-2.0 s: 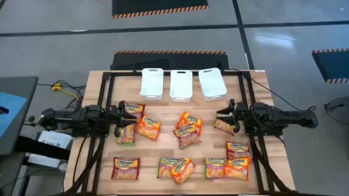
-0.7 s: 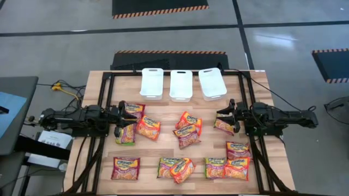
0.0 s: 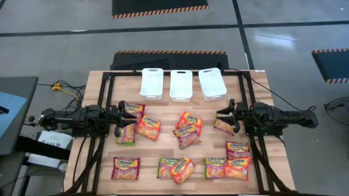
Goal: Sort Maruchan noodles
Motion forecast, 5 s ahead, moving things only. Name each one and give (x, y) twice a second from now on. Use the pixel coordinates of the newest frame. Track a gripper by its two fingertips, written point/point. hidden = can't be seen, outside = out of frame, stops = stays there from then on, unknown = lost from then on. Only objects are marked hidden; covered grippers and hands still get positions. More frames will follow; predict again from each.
robot's left gripper: (137, 119)/(137, 122) (137, 119)/(137, 122) (137, 117)/(137, 119) (137, 115)/(137, 116) (137, 111)/(136, 111) (128, 99)/(127, 100) (121, 94)/(121, 96) (122, 92)/(123, 95) (124, 82)/(126, 88) (143, 99)/(145, 104) (149, 105)/(151, 111)
robot's right gripper: (217, 117)/(216, 112) (217, 117)/(216, 112) (217, 117)/(216, 112) (217, 117)/(216, 112) (218, 116)/(217, 110) (226, 108)/(224, 103) (241, 98)/(238, 92) (238, 94)/(235, 88) (230, 93)/(228, 87) (230, 93)/(227, 86) (227, 94)/(225, 88)

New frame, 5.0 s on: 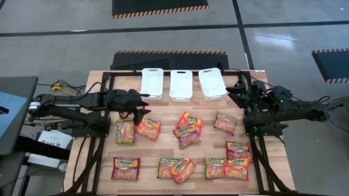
orange noodle packet: (148, 128) (148, 128) (148, 128) (148, 128) (149, 129) (149, 128) (152, 115) (154, 103) (153, 81) (152, 70) (152, 71)
robot's left gripper: (149, 105)/(151, 111) (152, 113)/(153, 119) (153, 117)/(154, 123) (152, 120)/(153, 125) (151, 125)/(152, 129) (153, 129)/(153, 129) (158, 123)/(158, 123) (158, 103)/(158, 103) (151, 74)/(151, 74) (151, 68)/(151, 68) (153, 70)/(153, 70)
robot's right gripper: (227, 94)/(225, 88) (223, 98)/(221, 92) (222, 99)/(220, 94) (222, 99)/(220, 94) (221, 100)/(220, 94) (221, 100)/(220, 94) (221, 97)/(220, 92) stops

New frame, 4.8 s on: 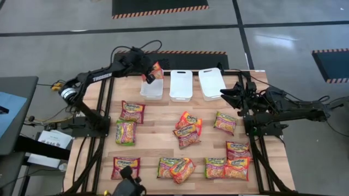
robot's left gripper: (154, 70)/(154, 70) (152, 67)/(152, 67) (153, 69)/(153, 69) (153, 70)/(154, 71) (153, 65)/(155, 68) (158, 56)/(160, 59) (163, 65)/(164, 68) (162, 73)/(162, 75) (153, 85)/(154, 88) (147, 100)/(147, 104) (144, 107)/(144, 110)
robot's right gripper: (221, 95)/(220, 90) (221, 95)/(220, 90) (221, 95)/(220, 90) (221, 95)/(220, 90) (221, 95)/(220, 90) (228, 87)/(228, 80) (219, 79)/(220, 71) (203, 90)/(203, 83) (193, 105)/(193, 99) (189, 122)/(189, 116) (187, 129)/(187, 123)

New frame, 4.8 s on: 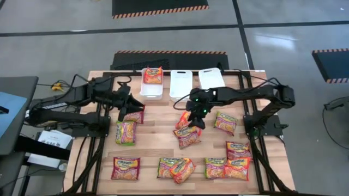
maroon noodle packet: (187, 136) (187, 136) (187, 136) (188, 137) (189, 136) (186, 135) (185, 135) (185, 135) (185, 136) (188, 132) (189, 123)
robot's right gripper: (188, 127)/(187, 121) (187, 131)/(187, 124) (187, 129)/(188, 123) (191, 131)/(191, 124) (192, 130)/(192, 129) (189, 130)/(189, 129) (189, 128)/(189, 127) (188, 130)/(188, 126) (188, 127)/(188, 126) (190, 126)/(191, 126) (191, 119)/(191, 119)

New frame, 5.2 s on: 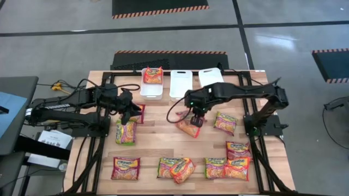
maroon noodle packet: (191, 117) (201, 94) (203, 87) (206, 79) (207, 74) stops
robot's left gripper: (142, 110)/(142, 113) (143, 102)/(144, 106) (141, 88)/(143, 91) (138, 77)/(141, 80) (136, 75)/(139, 77) (136, 75)/(139, 77) (136, 74)/(139, 77) (137, 72)/(139, 75) (140, 82)/(141, 85) (139, 98)/(139, 101) (138, 99)/(138, 103)
robot's right gripper: (194, 112)/(194, 112) (204, 89)/(204, 89) (214, 67)/(214, 67) (211, 67)/(211, 67) (208, 68)/(208, 68) (209, 68)/(210, 65) (209, 65)/(212, 60) (210, 73)/(213, 68) (200, 100)/(203, 95) (203, 130)/(206, 124) (213, 155)/(215, 149)

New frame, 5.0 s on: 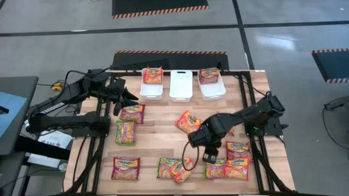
green noodle packet: (216, 168) (216, 168) (216, 168) (216, 168) (216, 167) (214, 166) (212, 164) (208, 158) (197, 130) (186, 102) (177, 73)
robot's left gripper: (138, 99)/(138, 103) (138, 96)/(139, 100) (138, 95)/(139, 97) (138, 94)/(139, 96) (137, 95)/(138, 97) (136, 98)/(138, 99) (136, 98)/(138, 100) (136, 98)/(138, 99) (137, 96)/(138, 99) (137, 95)/(138, 98) (136, 83)/(139, 86)
robot's right gripper: (213, 155)/(215, 149) (227, 155)/(228, 151) (228, 154)/(228, 150) (220, 160)/(218, 153) (218, 165)/(216, 158) (218, 166)/(217, 160) (216, 164)/(216, 163) (211, 155)/(211, 155) (205, 142)/(205, 142) (196, 110)/(196, 110) (182, 68)/(182, 68)

